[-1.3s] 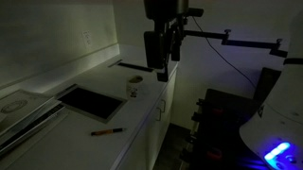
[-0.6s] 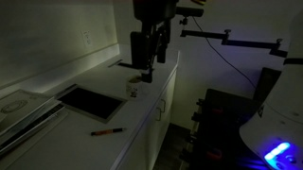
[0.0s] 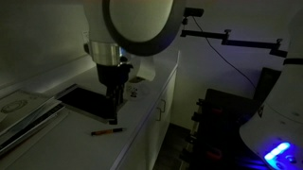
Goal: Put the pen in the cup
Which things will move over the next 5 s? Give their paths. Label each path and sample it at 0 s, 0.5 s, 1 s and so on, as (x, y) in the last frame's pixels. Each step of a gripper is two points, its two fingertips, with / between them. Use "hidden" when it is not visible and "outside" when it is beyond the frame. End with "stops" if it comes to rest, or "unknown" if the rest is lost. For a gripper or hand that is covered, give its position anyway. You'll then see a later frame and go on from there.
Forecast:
orange and black pen: (108, 132) (108, 132) (108, 131) (110, 126) (118, 113) (124, 98) (122, 91) (124, 83) (127, 75) (133, 71) (139, 68)
gripper: (119, 102)/(114, 121) (101, 122)/(98, 140) (96, 128)/(94, 138) (97, 128)/(96, 132) (106, 107)/(103, 110) (116, 89)/(113, 92) (120, 81)/(117, 83) (118, 70)/(114, 70) (128, 61)/(125, 60) (143, 52)/(140, 52) (150, 54)/(147, 53)

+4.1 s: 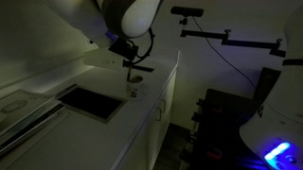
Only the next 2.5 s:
orange and black pen: (129, 73) (135, 70) (141, 68) (139, 64) (137, 70) (136, 73)
gripper: (132, 59)/(129, 58) (146, 51)/(143, 50) (148, 56)/(146, 55) (138, 53)/(136, 52) (136, 58)/(133, 57) (137, 65)/(130, 61)

